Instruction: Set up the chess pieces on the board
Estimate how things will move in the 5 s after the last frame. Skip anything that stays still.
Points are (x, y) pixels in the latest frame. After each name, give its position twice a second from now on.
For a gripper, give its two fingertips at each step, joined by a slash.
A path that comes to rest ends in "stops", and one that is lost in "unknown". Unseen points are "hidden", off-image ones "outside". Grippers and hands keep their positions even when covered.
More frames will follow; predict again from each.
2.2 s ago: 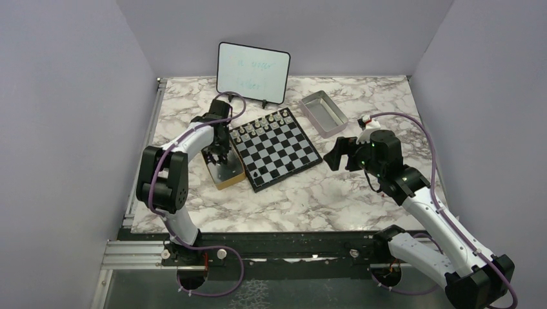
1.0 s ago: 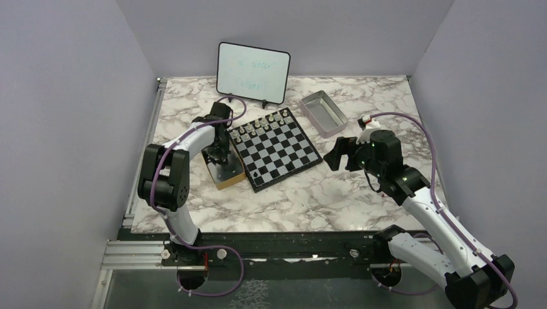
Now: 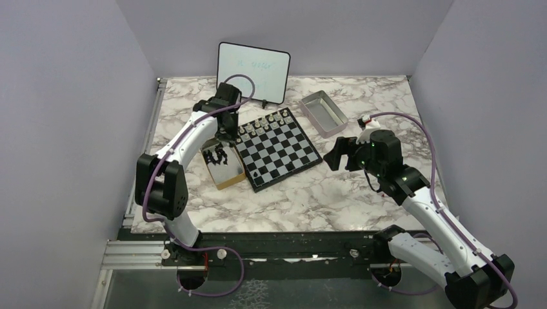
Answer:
robot's left gripper: (231, 141)/(232, 141) (265, 145)/(266, 145) (273, 154)/(273, 154) (273, 157)/(273, 157) (271, 163)/(272, 163) (271, 163)/(272, 163) (271, 163)/(272, 163) (269, 160)/(273, 161) (255, 142)/(259, 143) (220, 146)/(224, 146) (221, 148)/(224, 148)

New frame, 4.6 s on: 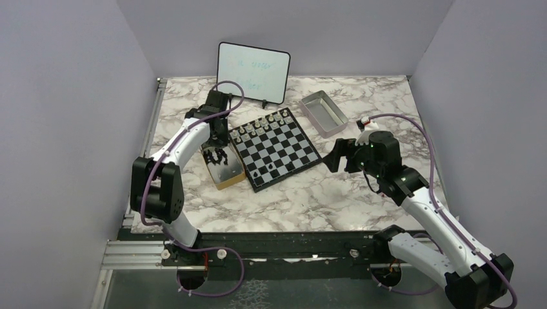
black chess pawn: (222, 154) (222, 154) (222, 154) (222, 154) (222, 154) (222, 154) hidden hidden hidden hidden (279, 161)
robot's left gripper: (220, 146)/(223, 146) (221, 148)/(224, 148) (223, 149)/(226, 149) (223, 150)/(226, 150) (223, 152)/(225, 152) (223, 153)/(224, 153) (222, 146)/(223, 146) (245, 138)/(246, 139) (273, 144)/(273, 145) (279, 155)/(280, 155) (279, 159)/(280, 159)

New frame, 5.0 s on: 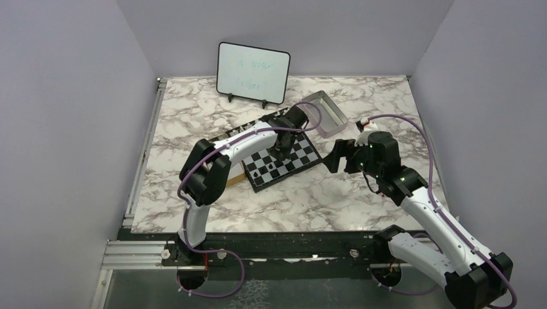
robot's left gripper: (279, 159)/(280, 159) (279, 161)/(280, 161) (278, 161)/(279, 161) (277, 160)/(279, 161) (275, 152)/(280, 154) (247, 138)/(253, 138) (218, 149)/(222, 149) (213, 149)/(218, 149) (209, 152)/(213, 152) stops

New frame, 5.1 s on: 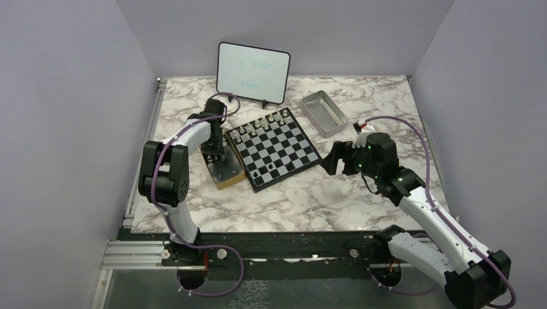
black chess pawn: (213, 157) (213, 154) hidden hidden hidden hidden hidden (285, 158) stops
robot's left gripper: (212, 154)/(213, 154) (215, 151)/(215, 151) (219, 144)/(219, 144) (253, 135)/(253, 135) (280, 143)/(281, 143) (286, 149)/(286, 149) (286, 152)/(286, 152) (285, 155)/(286, 155) stops

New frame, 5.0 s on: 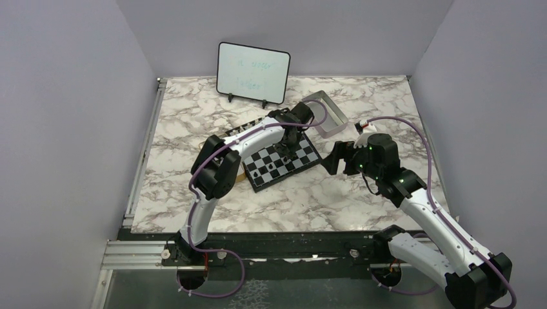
robot's left gripper: (284, 156)/(288, 158) (277, 141)/(281, 142) (231, 141)/(235, 141) (209, 141)/(213, 140) (208, 146)/(212, 146) (208, 148)/(213, 148) (211, 149)/(215, 148) (213, 149)/(214, 149) (213, 148)/(213, 148) (223, 141)/(223, 141) (253, 147)/(254, 147)

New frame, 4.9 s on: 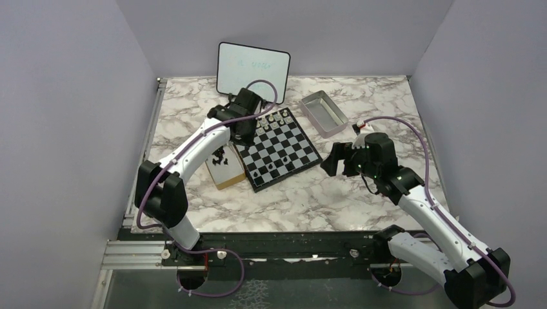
robot's left gripper: (247, 144)/(247, 144) (266, 157)/(267, 158) (267, 166)/(268, 166) (268, 169)/(268, 169) (268, 172)/(268, 172) (268, 174)/(268, 174) (266, 173)/(269, 174) (268, 167)/(272, 168) (253, 150)/(257, 151) (217, 142)/(221, 141) (210, 153)/(213, 152)

